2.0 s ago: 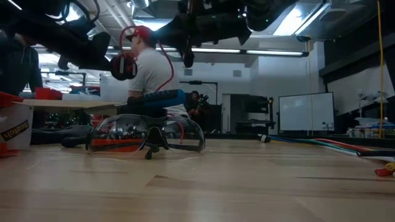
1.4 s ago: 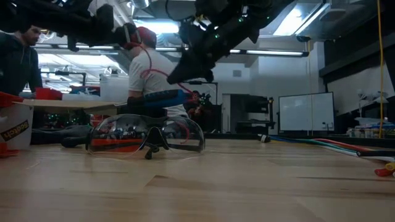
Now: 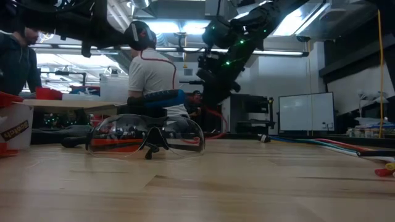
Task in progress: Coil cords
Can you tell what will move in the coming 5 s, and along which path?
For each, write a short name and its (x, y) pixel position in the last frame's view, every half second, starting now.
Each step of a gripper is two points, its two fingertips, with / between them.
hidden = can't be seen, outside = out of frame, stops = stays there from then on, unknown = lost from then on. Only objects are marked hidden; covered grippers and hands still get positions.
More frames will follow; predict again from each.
black spool: (138, 35) (140, 39) (147, 34) (168, 17) (191, 21) (207, 23) (212, 16) (214, 10) stops
red cord: (188, 102) (172, 104) (173, 102) (182, 93) (195, 93) (203, 93) (206, 90) (209, 88) stops
robot's left gripper: (130, 41)/(130, 41) (130, 44)/(130, 44) (139, 40)/(139, 40) (161, 25)/(161, 25) (179, 28)/(179, 28) (197, 30)/(197, 30) (201, 32)/(201, 32) (202, 20)/(202, 20) stops
robot's right gripper: (203, 109)/(211, 109) (218, 94)/(225, 95) (226, 14)/(228, 24) (228, 8)/(228, 22) (237, 28)/(236, 41) (241, 26)/(237, 42) (240, 27)/(237, 42) (236, 19)/(232, 32) (228, 15)/(224, 29) (223, 14)/(219, 27) (222, 16)/(220, 22)

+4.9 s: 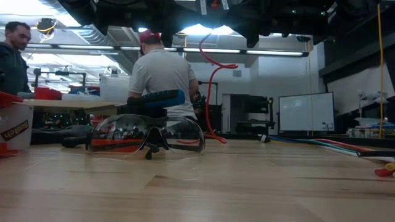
black spool: (214, 9) (214, 9) (214, 7) (211, 10) (215, 10) (220, 8) (223, 4) (225, 4) (226, 7) (224, 7) (222, 7)
robot's left gripper: (202, 19)/(202, 19) (202, 19)/(202, 19) (202, 19)/(202, 17) (198, 25)/(198, 17) (180, 33)/(180, 27) (199, 45)/(201, 40) (212, 42)/(214, 35) (212, 33)/(214, 26) (216, 12)/(217, 5) (216, 16)/(218, 10) (217, 24)/(217, 24)
robot's right gripper: (222, 15)/(220, 23) (222, 16)/(222, 17) (222, 15)/(222, 15) (219, 16)/(219, 16) (227, 18)/(227, 19) (229, 11)/(229, 11) (230, 3)/(230, 3) outside outside stops

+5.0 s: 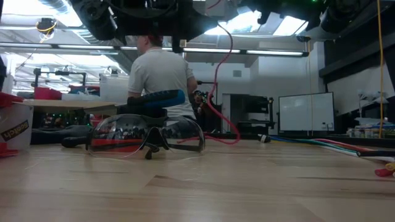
black spool: (222, 7) (223, 7) (224, 7) (224, 7) (223, 7) (223, 7) (223, 7) (222, 7) (221, 6) (221, 13) (224, 40)
red cord: (214, 85) (212, 84) (210, 83) (203, 82) (202, 82) (196, 82) (197, 83) (199, 83) (202, 88) stops
robot's left gripper: (217, 24)/(217, 24) (219, 26)/(220, 23) (221, 17)/(223, 8) (220, 18)/(223, 10) (219, 33)/(222, 25) (218, 29)/(222, 21) (219, 23)/(222, 15) (220, 20)/(223, 15) (218, 36)/(218, 36) (215, 43)/(215, 43) (215, 42)/(215, 42)
robot's right gripper: outside outside outside outside outside outside outside outside outside (231, 16)/(231, 16) (235, 40)/(235, 40)

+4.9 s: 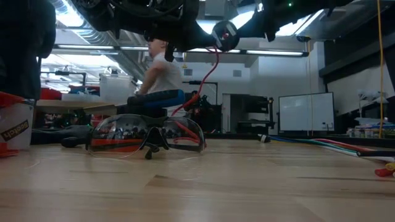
black spool: (225, 36) (220, 57) (206, 63) (198, 59) (194, 56) (193, 54) (194, 47) (193, 43) (192, 45) (193, 53) (193, 52)
robot's left gripper: (215, 42)/(215, 42) (216, 41)/(216, 41) (216, 41)/(216, 41) (217, 40)/(217, 40) (221, 39)/(221, 39) (222, 36)/(222, 36) (221, 38)/(225, 30) (215, 25)/(219, 18) (211, 26)/(214, 21) (211, 24)/(213, 22) (217, 21)/(219, 7)
robot's right gripper: (234, 37)/(234, 37) (230, 56)/(230, 56) (217, 68)/(217, 68) (206, 65)/(206, 65) (202, 55)/(202, 55) (202, 53)/(202, 53) (202, 42)/(202, 42) (202, 39)/(202, 39) (200, 44)/(200, 44) stops

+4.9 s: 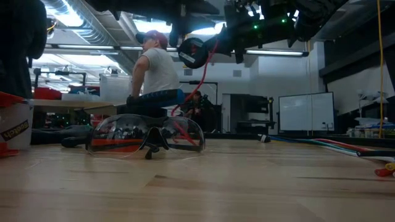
black spool: (193, 53) (196, 47) (199, 42) (202, 36) (210, 31) (207, 21) (207, 13) (207, 12) (207, 16) (208, 20) (205, 18)
red cord: (199, 88) (204, 91) (209, 94) (214, 97) (219, 94) (215, 90) stops
robot's left gripper: (215, 23)/(219, 12) (204, 9)/outside (174, 56)/(178, 45) (165, 67)/(168, 60) (184, 45)/(186, 38) (192, 30)/(193, 21) (195, 30)/(197, 21) (202, 31)/(203, 22) (201, 30)/(202, 26) (201, 31)/(201, 31) (200, 30)/(200, 30)
robot's right gripper: (201, 48)/(201, 48) (201, 46)/(201, 46) (200, 42)/(200, 42) (209, 33)/(209, 33) (214, 28)/(214, 28) (212, 18)/(212, 18) (212, 11)/(212, 11) (212, 10)/(212, 10) (212, 14)/(212, 14) (212, 19)/(212, 19) (212, 20)/(212, 24)

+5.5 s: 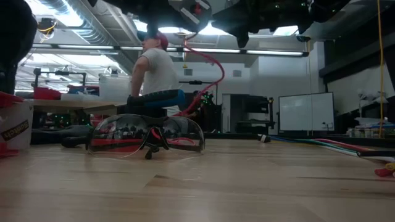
black spool: (195, 14) (194, 7) (193, 6) (189, 3) (193, 2) (193, 1) (198, 4) (203, 8) (205, 7) (207, 5) (212, 6)
red cord: (209, 86) (208, 83) (209, 82) (209, 79) (209, 78) (209, 78) (208, 81) (207, 85) (206, 85) (207, 85) (211, 87)
robot's left gripper: (188, 24)/(188, 24) (188, 17)/(188, 17) (188, 14)/(188, 14) (190, 4)/(190, 4) outside outside (179, 16)/(179, 12) (180, 22)/(181, 19) (190, 25)/(191, 22) (195, 46)/(197, 43) (193, 54)/(194, 52)
robot's right gripper: (212, 19)/(211, 26) (209, 14)/(208, 21) (208, 5)/(206, 14) outside/(203, 8) (205, 1)/(204, 4) (205, 1)/(205, 2) (205, 2)/(205, 2) (213, 17)/(213, 17) (215, 12)/(215, 12) (214, 10)/(214, 10) (222, 11)/(222, 11)

